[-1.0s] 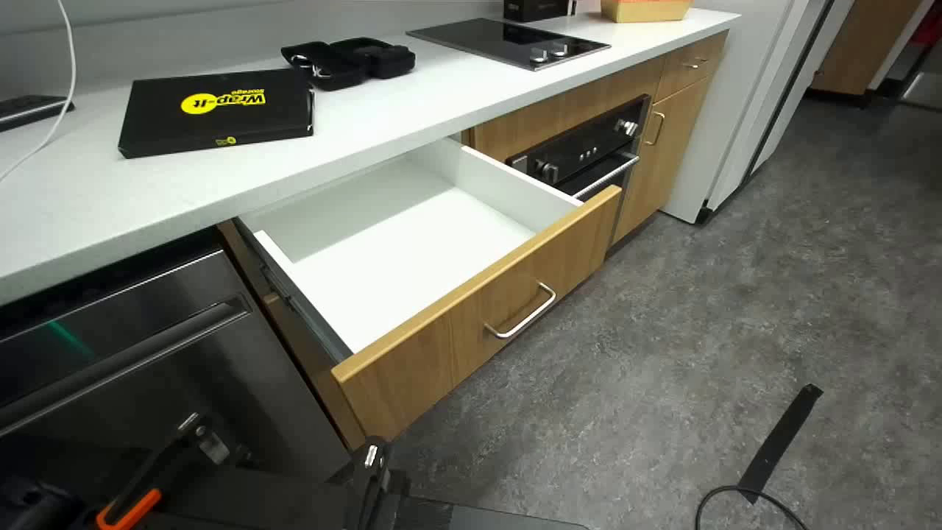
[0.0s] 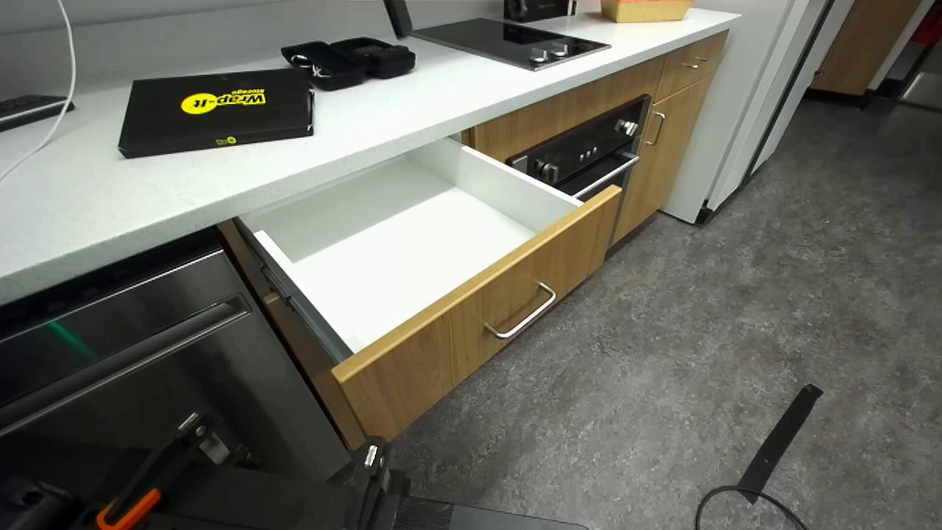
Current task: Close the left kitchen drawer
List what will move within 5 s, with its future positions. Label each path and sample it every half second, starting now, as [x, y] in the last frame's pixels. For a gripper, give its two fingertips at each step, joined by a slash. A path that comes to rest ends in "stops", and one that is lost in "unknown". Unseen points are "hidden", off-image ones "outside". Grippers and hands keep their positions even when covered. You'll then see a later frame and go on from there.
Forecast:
wooden drawer with white interior: [424, 266] [424, 266] [424, 266] [424, 266] [424, 266] [424, 266] [419, 263] [402, 252] [375, 231] [364, 222] [362, 221]
gripper: [520, 10]/[414, 32] [647, 159]/[533, 173] [650, 164]/[537, 177] [711, 244]/[601, 244] [714, 307]/[622, 297] [683, 321]/[610, 309] [659, 315]/[594, 303] [628, 291]/[567, 287] [584, 261]/[527, 262] [566, 249]/[510, 251] [566, 250]/[511, 252]

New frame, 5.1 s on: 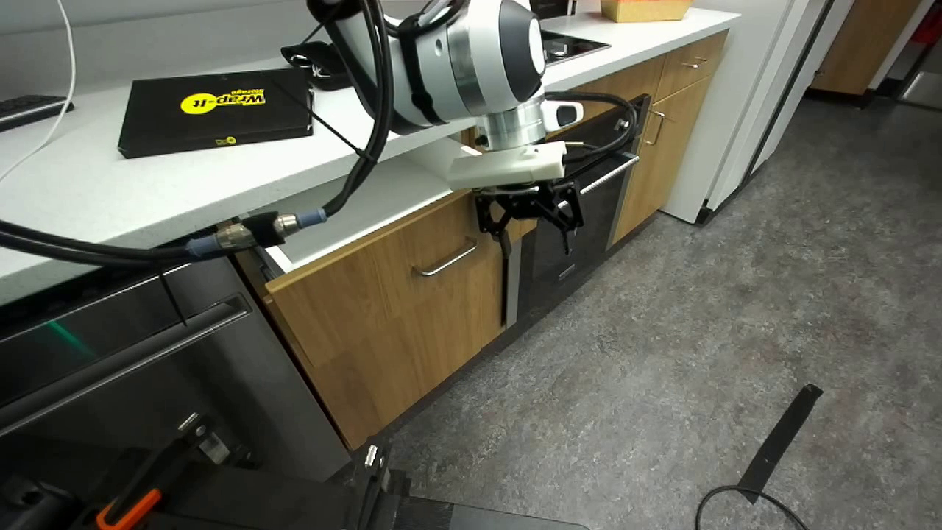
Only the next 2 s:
wooden drawer with white interior: [362, 221] [352, 214] [330, 197] [319, 189] [312, 184]
gripper: [565, 251]/[510, 253] [539, 251]/[487, 251] [499, 230]/[451, 231] [477, 220]/[432, 217] [469, 224]/[424, 213]

